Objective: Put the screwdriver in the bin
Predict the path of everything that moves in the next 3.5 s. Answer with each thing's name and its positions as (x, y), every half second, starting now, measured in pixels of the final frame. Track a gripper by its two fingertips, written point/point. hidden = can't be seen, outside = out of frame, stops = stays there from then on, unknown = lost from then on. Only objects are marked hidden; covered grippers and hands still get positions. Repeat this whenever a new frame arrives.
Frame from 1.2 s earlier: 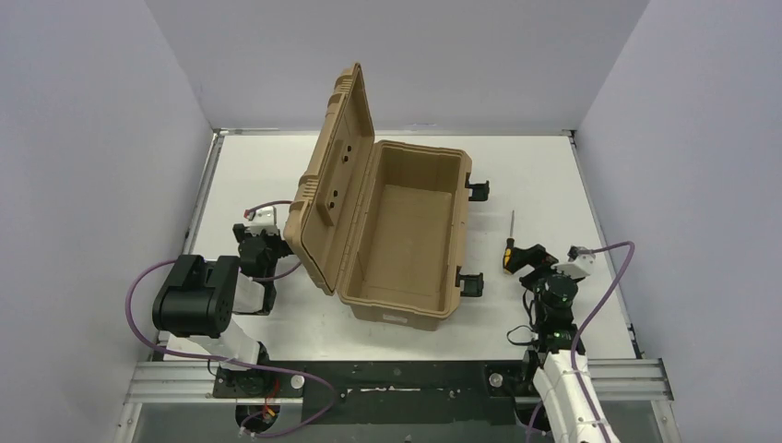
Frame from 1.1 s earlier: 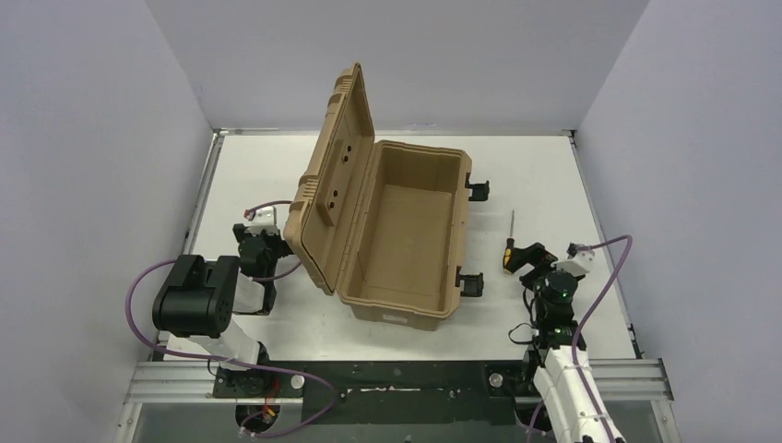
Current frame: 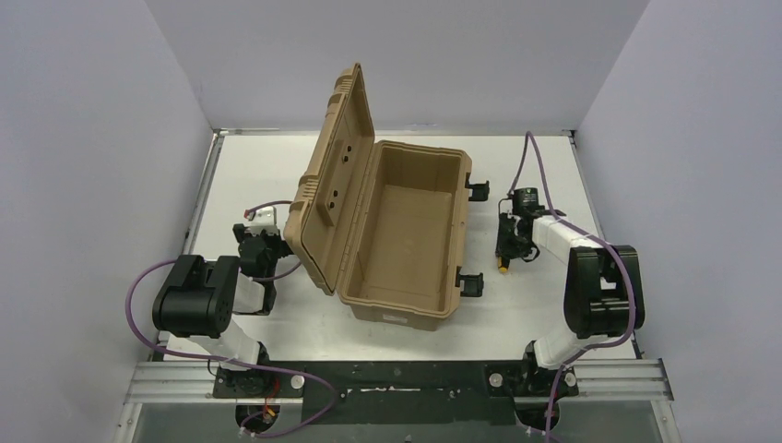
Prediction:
black and yellow screwdriver: (507, 246) (516, 179) (433, 142) (410, 221) (410, 241) stops
right gripper: (500, 253)/(511, 255) (509, 189)/(520, 191) (426, 159)/(437, 163) (406, 232)/(417, 233) (405, 250)/(417, 250) (441, 247)/(457, 250) (482, 243)/(503, 249) (506, 248)/(529, 257)

